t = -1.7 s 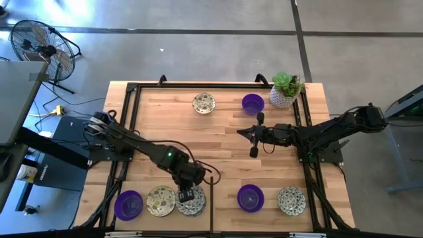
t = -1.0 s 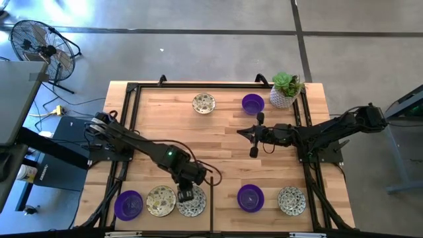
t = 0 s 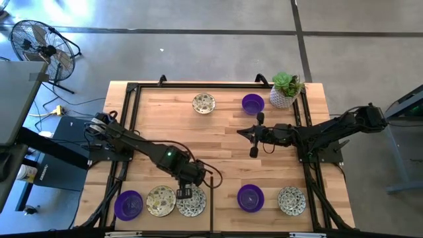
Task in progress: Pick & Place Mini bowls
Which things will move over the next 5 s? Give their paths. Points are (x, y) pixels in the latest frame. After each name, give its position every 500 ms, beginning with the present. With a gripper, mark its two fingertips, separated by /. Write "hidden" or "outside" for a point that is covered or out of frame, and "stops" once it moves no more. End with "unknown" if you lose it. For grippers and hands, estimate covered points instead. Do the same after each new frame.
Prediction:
purple bowl: (252, 104) (252, 104) (252, 104) (252, 104) (252, 104) (252, 104) (252, 104) (252, 104) (252, 104) (248, 108) (237, 118)
robot's left gripper: (190, 180)/(190, 180) (191, 186)/(191, 186) (192, 185)/(192, 185) (195, 181)/(195, 181) (199, 174)/(199, 174) (203, 155)/(203, 155) (198, 142)/(198, 142) (194, 139)/(194, 139) stops
robot's right gripper: (237, 131)/(237, 131) (237, 131)/(237, 131) (237, 131)/(237, 131) (237, 131)/(237, 131) (237, 131)/(237, 131) (243, 125)/(244, 124) (249, 119)/(252, 115) (249, 117)/(251, 112) (247, 118)/(250, 112) (243, 119)/(244, 118) (229, 131)/(229, 130)

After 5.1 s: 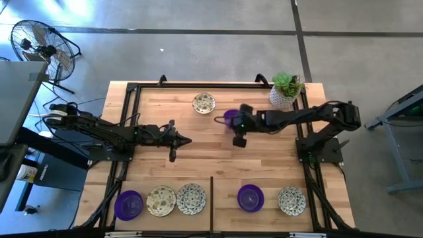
purple bowl: (235, 120) (239, 121) (240, 120) (239, 123) (229, 130) (208, 135) (199, 137) stops
robot's left gripper: (192, 141)/(192, 141) (192, 141)/(192, 141) (192, 142)/(192, 142) (192, 143)/(192, 143) (191, 142)/(191, 142) (189, 141)/(189, 142) (188, 142)/(188, 142) (188, 142)/(188, 142) (190, 143)/(190, 143) (196, 144)/(196, 149) (197, 146)/(197, 152)
robot's right gripper: (232, 126)/(232, 125) (241, 120)/(244, 115) (248, 115)/(252, 111) (246, 123)/(248, 121) (234, 119)/(234, 119) (214, 126)/(214, 126) (204, 129)/(204, 128) (201, 129)/(203, 125) (217, 120)/(217, 119) (235, 118)/(235, 118) (235, 121)/(235, 120)

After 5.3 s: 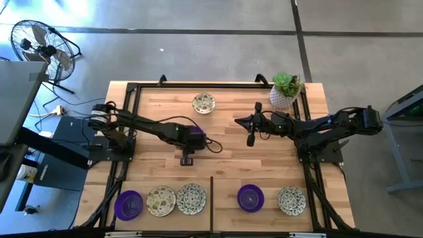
purple bowl: (196, 138) (176, 148) (152, 166) (130, 188) (129, 195) (129, 201) stops
robot's left gripper: (193, 148)/(193, 149) (184, 150)/(184, 150) (148, 178)/(148, 178) (129, 205)/(129, 205) (133, 212)/(133, 212) (131, 217)/(131, 217) (133, 219)/(133, 219) (134, 214)/(135, 219) (133, 218)/(133, 219) (134, 217)/(134, 217) (136, 213)/(137, 219)

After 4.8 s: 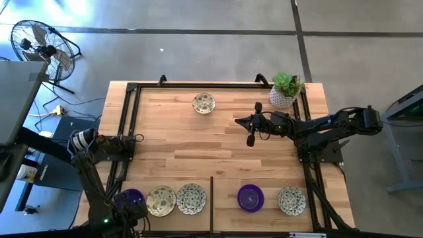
purple bowl: (251, 198) (251, 198) (251, 198) (251, 198) (251, 198) (251, 198) (251, 198) (247, 189) (243, 177) (239, 166) (215, 147)
robot's left gripper: (134, 216)/(134, 218) (137, 212)/(138, 218) (153, 189)/(153, 189) (183, 170)/(183, 170) (192, 144)/(192, 144) (189, 126)/(189, 126) stops
robot's right gripper: (235, 121)/(235, 121) (235, 121)/(235, 121) (235, 121)/(235, 121) (235, 121)/(235, 121) (237, 122)/(237, 122) (256, 143)/(256, 141) (264, 174)/(266, 167) (254, 188)/(256, 182) (246, 186)/(247, 185) (242, 156)/(242, 155) (217, 135)/(217, 135)

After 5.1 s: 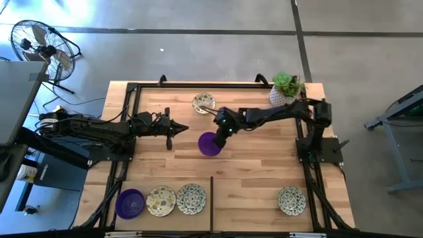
purple bowl: (210, 144) (201, 143) (203, 143) (203, 143) (203, 143) (203, 143) (201, 143) (186, 151) (164, 165) (141, 179) (132, 192)
robot's left gripper: (188, 128)/(188, 128) (188, 128)/(188, 128) (188, 128)/(188, 128) (190, 138)/(190, 138) (196, 144)/(196, 149) (202, 150)/(201, 155) (199, 151)/(199, 156) (197, 155)/(197, 155) (175, 164)/(175, 164) (143, 193)/(143, 193) (134, 207)/(134, 207)
robot's right gripper: (215, 136)/(215, 136) (207, 134)/(208, 132) (210, 127)/(211, 125) (227, 127)/(227, 127) (234, 128)/(234, 128) stops

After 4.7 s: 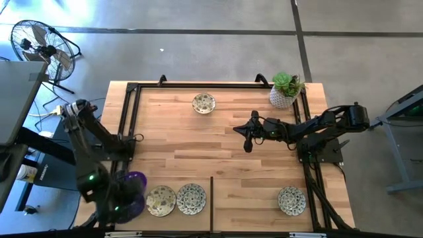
purple bowl: (132, 185) (132, 196) (130, 205) stops
robot's left gripper: (137, 199)/(137, 199) (135, 211)/(135, 211) (131, 222)/(131, 222) (133, 217)/(133, 220) (137, 215)/(138, 220) (156, 201)/(156, 202) (184, 180)/(184, 180) (196, 143)/(196, 143) (194, 121)/(194, 121) (202, 110)/(203, 118) (203, 108)/(204, 116)

